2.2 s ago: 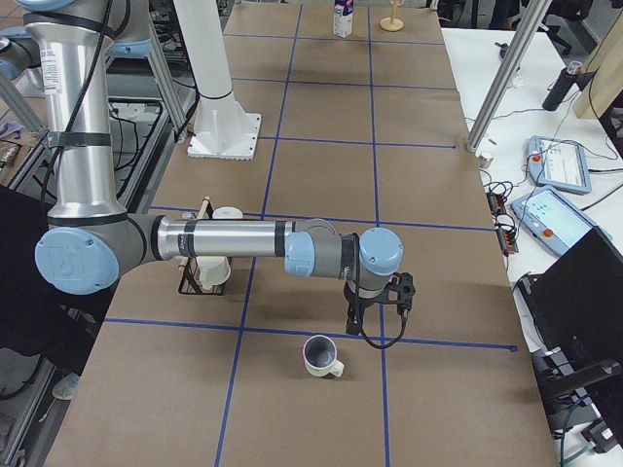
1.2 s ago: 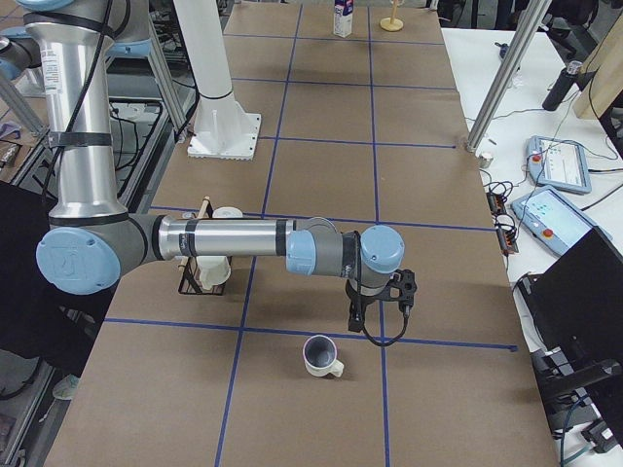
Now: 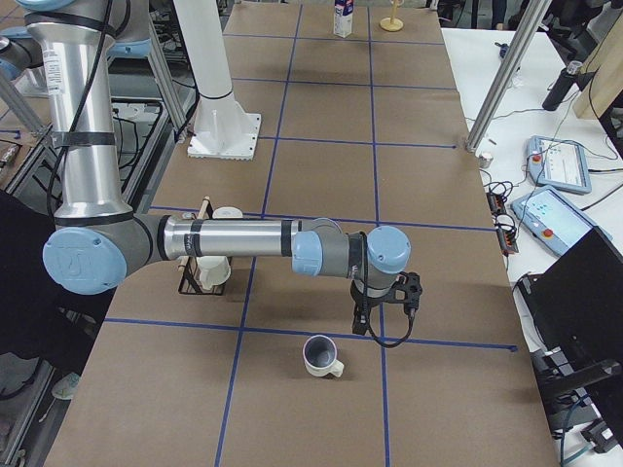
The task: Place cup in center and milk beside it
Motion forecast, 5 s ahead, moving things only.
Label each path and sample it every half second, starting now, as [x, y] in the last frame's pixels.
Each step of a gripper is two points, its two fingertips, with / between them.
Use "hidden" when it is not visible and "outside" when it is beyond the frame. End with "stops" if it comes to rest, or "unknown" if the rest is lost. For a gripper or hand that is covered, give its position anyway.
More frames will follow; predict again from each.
white mug with dark interior: [321, 357] [321, 357] [321, 357] [321, 357] [322, 357] [323, 358] [335, 350] [379, 309] [408, 224] [409, 171] [385, 148]
right gripper: [359, 334]/[360, 328] [357, 335]/[357, 329] [341, 356]/[342, 350] [324, 381]/[325, 374] [316, 391]/[317, 384] [320, 384]/[321, 377] [334, 371]/[335, 364] [380, 328]/[380, 321] [411, 233]/[408, 227] [412, 173]/[410, 168] [385, 149]/[385, 143]

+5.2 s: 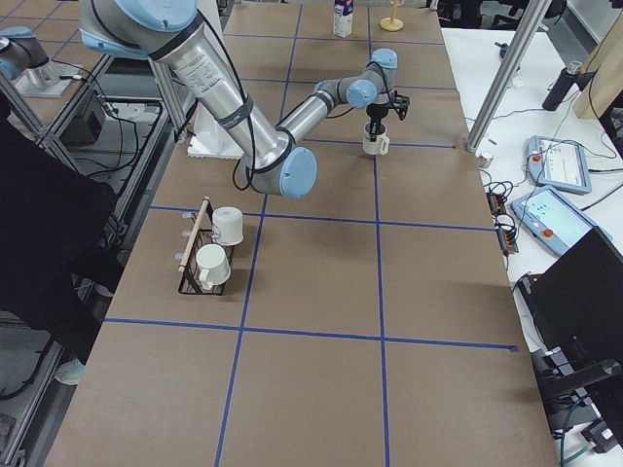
right gripper: [374, 139]/[375, 133] [372, 138]/[373, 132] [373, 141]/[374, 135] [383, 153]/[384, 147] [396, 167]/[397, 162] [402, 185]/[403, 181] [407, 203]/[409, 200] [406, 209]/[409, 207] stops

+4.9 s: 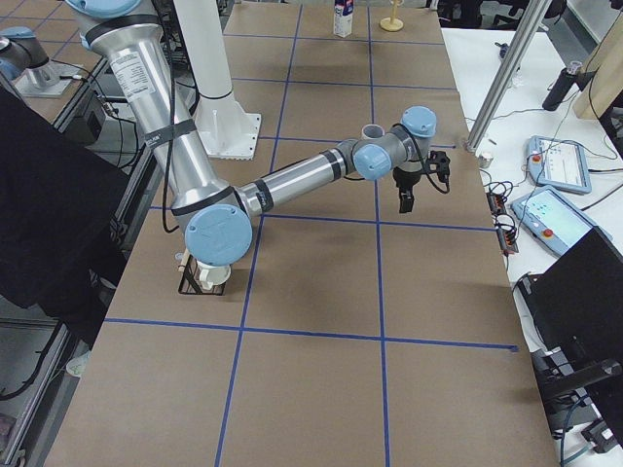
blue and white milk carton: [343, 16] [352, 12] [361, 8] [369, 15] [375, 48] [375, 79] [371, 107] [372, 111] [373, 114] stops
right gripper: [404, 212]/[408, 210] [403, 213]/[407, 211] [403, 214]/[406, 212] [402, 214]/[406, 212] [401, 216]/[405, 213] [400, 217]/[404, 214] [398, 218]/[402, 215] [398, 220]/[401, 218] [397, 223]/[401, 220] [396, 226]/[400, 223] [397, 260]/[399, 256]
left gripper: outside outside outside outside [385, 42]/[385, 37] [382, 60]/[382, 55] [379, 91]/[379, 85] [382, 87]/[382, 82] [384, 83]/[384, 77] [387, 79]/[387, 73] outside

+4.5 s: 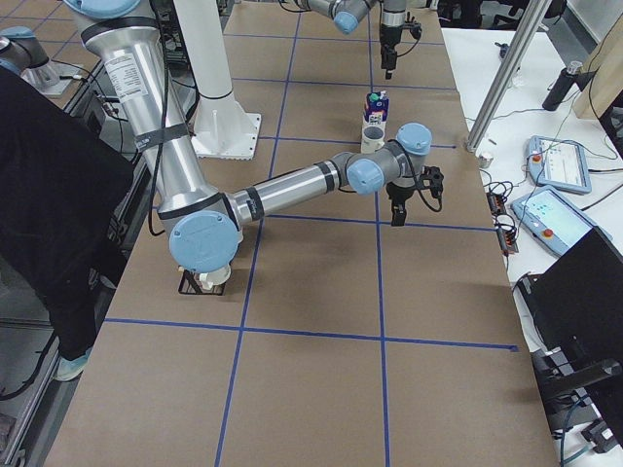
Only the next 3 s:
right gripper: [396, 226]/[400, 223] [397, 261]/[399, 257] [397, 297]/[399, 292] [393, 329]/[394, 323] [378, 345]/[379, 339] [373, 335]/[374, 329] [369, 327]/[371, 321]

